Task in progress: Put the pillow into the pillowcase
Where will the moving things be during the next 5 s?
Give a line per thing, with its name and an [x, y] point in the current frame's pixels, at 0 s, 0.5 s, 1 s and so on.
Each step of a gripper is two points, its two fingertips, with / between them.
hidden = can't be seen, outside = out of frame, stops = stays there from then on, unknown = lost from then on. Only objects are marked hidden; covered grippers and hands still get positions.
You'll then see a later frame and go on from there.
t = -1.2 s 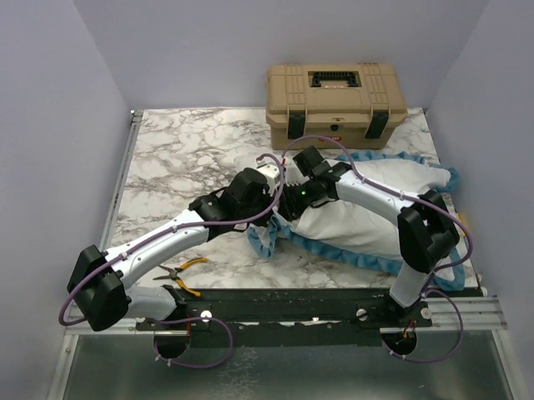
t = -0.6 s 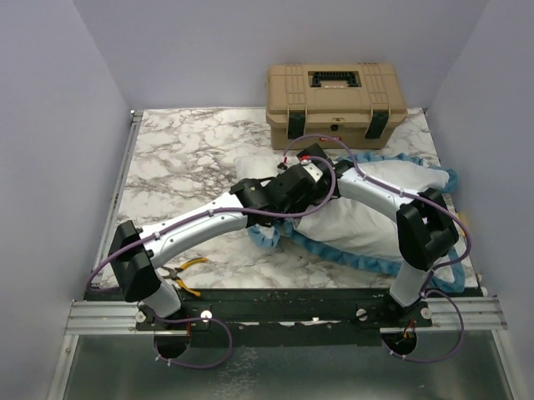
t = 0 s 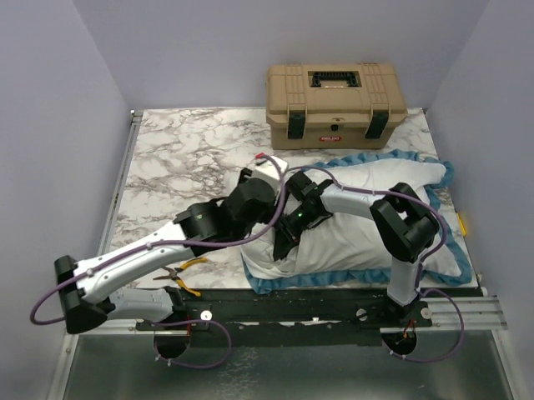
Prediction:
white pillow: [340, 221] [340, 221] [340, 221] [340, 221] [340, 221] [354, 208] [360, 202] [360, 201] [362, 200] [363, 199] [365, 197]
white pillowcase with blue ruffle: [369, 224] [369, 224] [369, 224] [369, 224] [369, 224] [378, 213] [381, 209] [382, 209] [382, 208] [383, 206] [385, 203]
robot's left gripper: [260, 193]/[282, 204] [228, 251]/[250, 246] [227, 260]/[241, 250] [237, 252]/[242, 249] [245, 240]/[246, 240] [247, 220]/[247, 220] [250, 225]/[256, 222] [284, 248]/[295, 244] [283, 239]/[290, 235] [277, 220]/[277, 220] [271, 214]/[277, 211]
robot's right gripper: [276, 260]/[279, 260] [278, 257]/[279, 257] [278, 255]/[278, 255] [278, 255]/[278, 255] [278, 254]/[278, 254] [290, 235]/[290, 235] [301, 228]/[301, 228] [298, 225]/[298, 225] [297, 223]/[297, 223] [302, 217]/[302, 217] [310, 218]/[310, 218]

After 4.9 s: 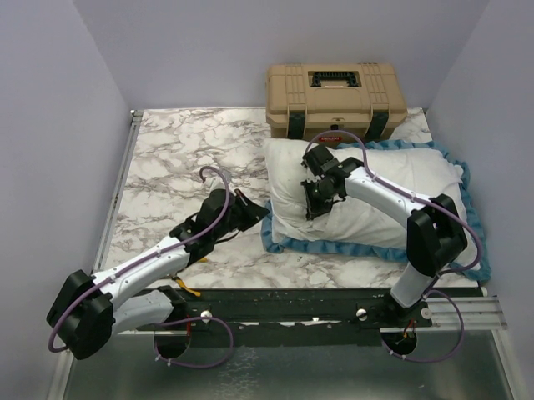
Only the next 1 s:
robot's left gripper: [269, 210]/[269, 210] [299, 218]/[301, 217] [284, 237]/[293, 232]

